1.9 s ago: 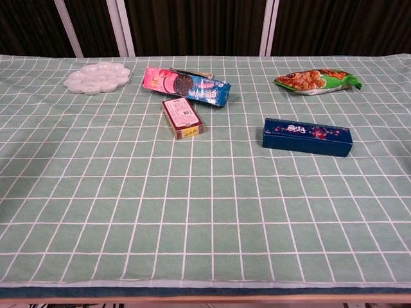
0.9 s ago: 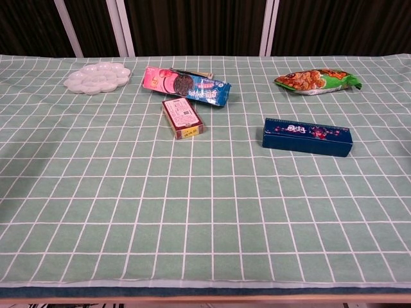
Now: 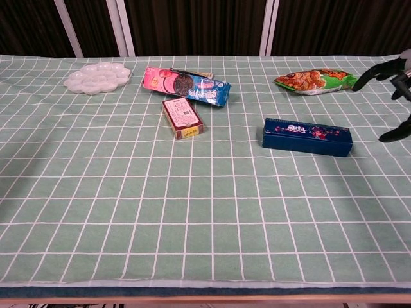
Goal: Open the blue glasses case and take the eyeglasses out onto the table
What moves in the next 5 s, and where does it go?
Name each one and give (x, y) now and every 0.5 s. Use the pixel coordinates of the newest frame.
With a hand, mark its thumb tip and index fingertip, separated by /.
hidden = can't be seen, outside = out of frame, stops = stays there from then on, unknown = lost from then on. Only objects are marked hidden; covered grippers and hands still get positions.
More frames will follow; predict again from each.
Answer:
right robot hand: (381, 139)/(354, 89) (353, 146)/(337, 98) (341, 146)/(329, 100) (334, 146)/(325, 102) (334, 149)/(328, 105) (339, 148)/(332, 103) (338, 147)/(331, 102) (335, 144)/(326, 103) (327, 139)/(314, 105) (309, 134)/(297, 106) (297, 137)/(285, 112)

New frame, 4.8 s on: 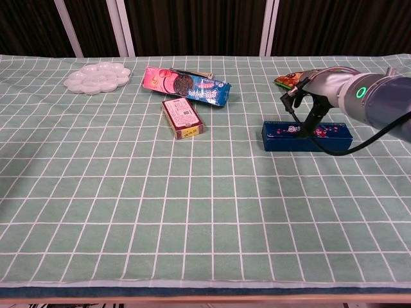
right robot hand: (300, 135)/(288, 110) (293, 140)/(281, 113) (291, 141)/(279, 117) (290, 142)/(278, 119) (289, 142)/(275, 121) (288, 142)/(274, 122) (288, 140)/(274, 121) (288, 139)/(273, 121) (288, 136)/(273, 121) (286, 128)/(272, 119) (284, 125)/(272, 117)

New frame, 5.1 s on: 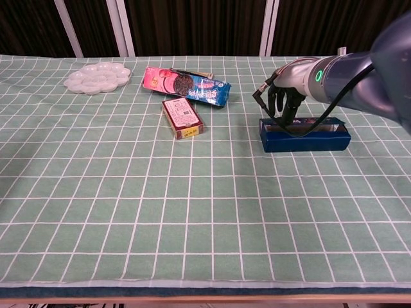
right robot hand: (283, 125)/(272, 117) (287, 125)/(273, 114) (291, 128)/(277, 111) (293, 129)/(280, 108) (295, 120)/(285, 98) (294, 111)/(289, 88) (299, 105)/(297, 80) (311, 110)/(305, 82) (329, 126)/(316, 92) (354, 138)/(339, 97) (352, 145)/(340, 101)

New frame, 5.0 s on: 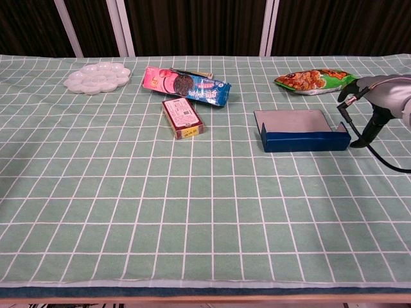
blue glasses case: (299, 132) (299, 131) (296, 130) (291, 128) (283, 125) (270, 122) (261, 122) (252, 120) (249, 120) stops
thin-framed eyeglasses: hidden hidden hidden hidden hidden hidden (274, 126) (266, 124) stops
right robot hand: (352, 146)/(340, 101) (350, 143)/(342, 100) (347, 140)/(342, 99) (339, 133)/(336, 94) (327, 125)/(330, 84) (312, 119)/(315, 78) (302, 117)/(307, 75) (294, 109)/(302, 68) (297, 100)/(300, 65) (309, 97)/(302, 72) (313, 107)/(294, 96)

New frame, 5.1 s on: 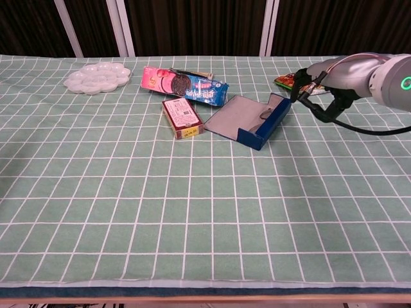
blue glasses case: (249, 120) (249, 120) (249, 120) (249, 120) (250, 121) (253, 124) (264, 129) (280, 133) (290, 136) (299, 136) (304, 135)
thin-framed eyeglasses: (263, 123) (263, 123) (263, 123) (264, 123) (265, 123) (270, 124) (281, 126) (291, 126) (298, 124) (302, 124) (305, 122)
right robot hand: (313, 108)/(293, 101) (279, 116)/(261, 108) (260, 128)/(244, 116) (264, 135)/(247, 124) (272, 137)/(256, 126) (287, 137)/(270, 126) (310, 139)/(294, 132) (333, 137)/(317, 132) (346, 132)/(329, 130) (352, 127)/(335, 127) (353, 124)/(338, 125)

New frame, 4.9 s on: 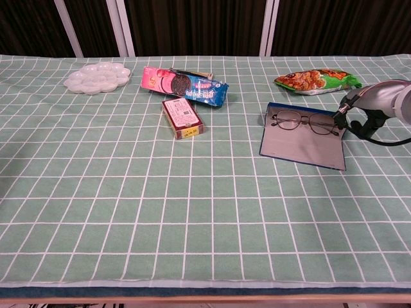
right robot hand: (354, 124)/(338, 125) (350, 125)/(335, 122) (341, 130)/(324, 102) (333, 108)/(322, 80) (317, 109)/(310, 88) (314, 112)/(310, 95) (308, 115)/(305, 105) (303, 114)/(301, 108) (297, 112)/(295, 108) stops

